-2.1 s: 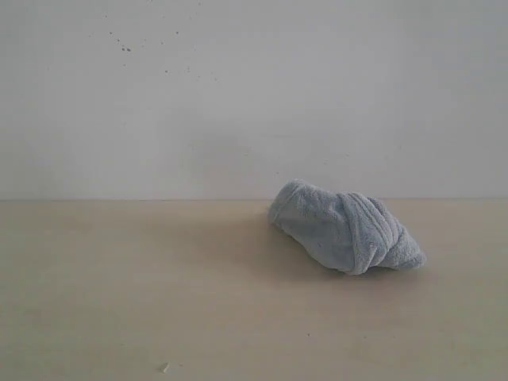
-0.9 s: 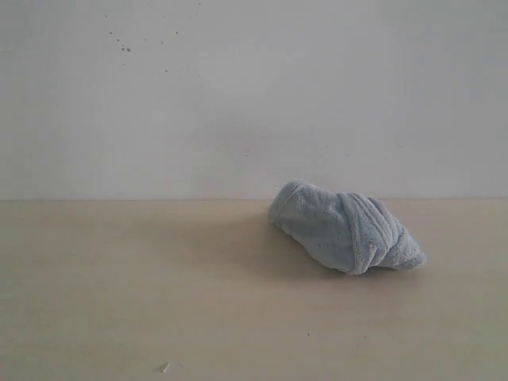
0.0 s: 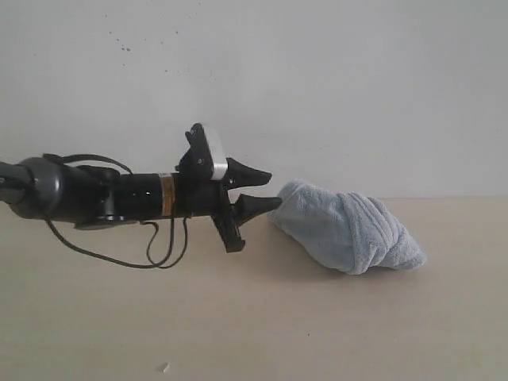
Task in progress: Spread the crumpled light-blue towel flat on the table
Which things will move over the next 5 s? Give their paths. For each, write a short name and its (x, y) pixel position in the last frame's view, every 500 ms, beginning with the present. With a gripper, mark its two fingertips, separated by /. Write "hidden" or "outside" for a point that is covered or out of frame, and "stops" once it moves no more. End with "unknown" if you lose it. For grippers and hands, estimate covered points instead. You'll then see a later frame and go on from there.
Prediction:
light-blue towel: (347, 229) (348, 230) (349, 230) (345, 227) (343, 206) (337, 191) (306, 213) (288, 236) (278, 247) (269, 249) (266, 251)
robot's left gripper: (272, 179)/(282, 204) (265, 181)/(289, 207) (277, 200)/(285, 210) (291, 215)/(292, 217) (299, 115)/(301, 116) (303, 57)/(305, 58) (263, 107)/(264, 108) (224, 175)/(225, 175) (169, 174)/(171, 174) (120, 185)/(139, 186) (175, 162)/(188, 161)
robot's right gripper: outside outside outside outside outside outside outside outside (471, 256)/(471, 256) (420, 293)/(420, 293) (385, 325)/(386, 325)

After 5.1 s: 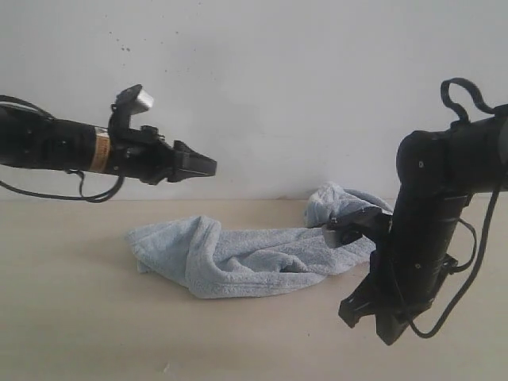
light-blue towel: (266, 252) (266, 252) (266, 252) (266, 252) (266, 252) (266, 252) (259, 243) (242, 241) (234, 255) (232, 257) (230, 258)
robot's left gripper: (200, 167)/(217, 168) (213, 232)/(238, 228) (221, 191)/(226, 192) (202, 190)/(204, 192) (203, 199)/(236, 201) (205, 247)/(249, 248) (192, 248)/(195, 250) (139, 219)/(142, 221) (125, 255)/(129, 256) (142, 245)/(145, 246) (135, 237)/(138, 238)
robot's right gripper: (383, 335)/(384, 335) (374, 346)/(374, 346) (374, 348)/(375, 348) (369, 349)/(370, 349) (374, 363)/(374, 363) (371, 359)/(371, 359) (370, 357)/(370, 357) (368, 357)/(369, 357) (232, 343)/(233, 342) (198, 310)/(209, 280) (191, 313)/(208, 270)

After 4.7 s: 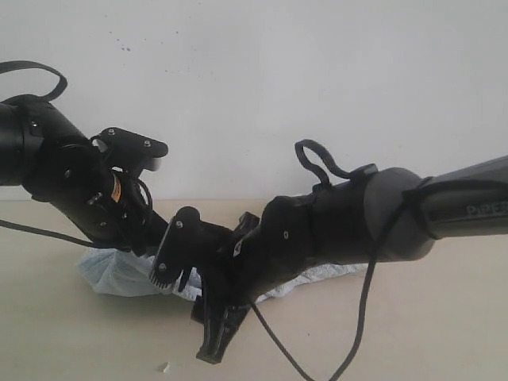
light-blue towel: (232, 257) (229, 259) (229, 259) (227, 242) (221, 251) (209, 258) (209, 263) (209, 263) (209, 263) (216, 246) (227, 235)
robot's left gripper: (141, 242)/(144, 243) (127, 242)/(130, 243) (121, 234)/(124, 235) (122, 219)/(126, 219) (100, 165)/(104, 165) (64, 229)/(68, 230) (74, 231)/(78, 232) (74, 231)/(78, 232) (74, 231)/(78, 232) (58, 178)/(62, 179) outside
robot's right gripper: (195, 314)/(209, 275) (190, 313)/(207, 271) (193, 308)/(205, 278) (224, 229)/(224, 228) (283, 174)/(283, 174) (343, 220)/(370, 216) (341, 207)/(365, 209) (336, 232)/(359, 236) (348, 239)/(349, 239) (380, 178)/(381, 178) (467, 154)/(468, 154)

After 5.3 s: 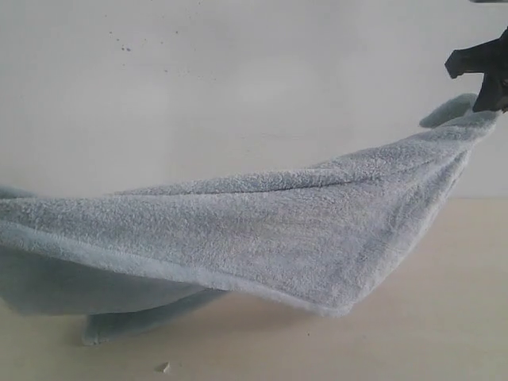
light-blue towel: (234, 237) (250, 264) (256, 275) (255, 284) (254, 287) (254, 288) (254, 288) (256, 275) (264, 215) (260, 216) (259, 242)
robot's left gripper: outside outside (65, 202)/(68, 203) (112, 219)/(115, 220) (108, 233)/(111, 234) (107, 236)/(110, 237) (107, 236)/(110, 237) (107, 237)/(110, 238) (71, 159)/(74, 160) outside outside
robot's right gripper: (482, 117)/(483, 117) (487, 124)/(488, 124) (444, 153)/(445, 153) (413, 154)/(448, 145) (382, 288)/(405, 282) (350, 308)/(370, 274) (350, 326)/(365, 293) (390, 302)/(391, 301) (468, 159)/(469, 158) outside outside

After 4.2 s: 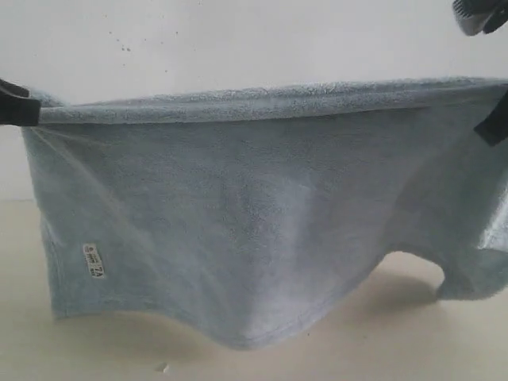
light-blue towel: (260, 200) (260, 226) (259, 252) (258, 278) (256, 292) (255, 305) (254, 319) (260, 314) (254, 325) stops
robot's left gripper: (11, 97)/(15, 98) outside outside outside (17, 192)/(21, 194) (83, 217)/(86, 219) (75, 201)/(113, 219) (68, 172)/(95, 182) (140, 266)/(142, 268) (203, 315)/(205, 317) (213, 312)/(216, 314)
robot's right gripper: outside outside outside outside (478, 189)/(479, 188) (398, 206)/(399, 204) (373, 209)/(395, 190) (385, 187)/(418, 166) (398, 217)/(436, 206) (427, 234)/(441, 229) (405, 232)/(439, 222)

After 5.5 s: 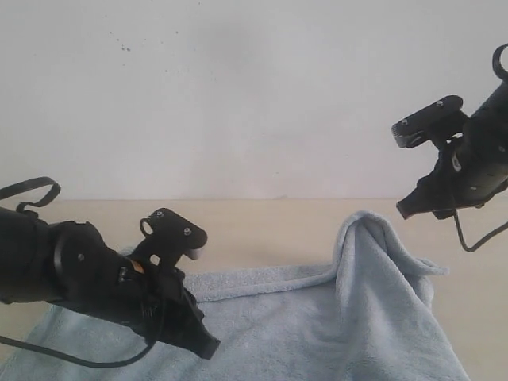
light-blue towel: (254, 325) (254, 325) (254, 325) (254, 325) (252, 325) (227, 321) (227, 321) (227, 321) (228, 324) (229, 327) (230, 329)
robot's left gripper: (199, 322)/(201, 324) (145, 304)/(148, 305) (117, 281)/(119, 282) (92, 270)/(95, 271) (117, 292)/(119, 293) (64, 284)/(67, 285) (121, 196)/(124, 197) (240, 281)/(242, 283) (247, 284)/(249, 286) (289, 278)/(290, 280) (322, 341)/(323, 343)
robot's right gripper: (431, 207)/(465, 191) (475, 205)/(499, 198) (485, 244)/(485, 244) (476, 251)/(476, 251) (473, 250)/(473, 250) (475, 255)/(475, 255) (443, 263)/(490, 260) (405, 259)/(443, 258) (405, 235)/(417, 234) (418, 285)/(418, 285) (415, 314)/(415, 314)

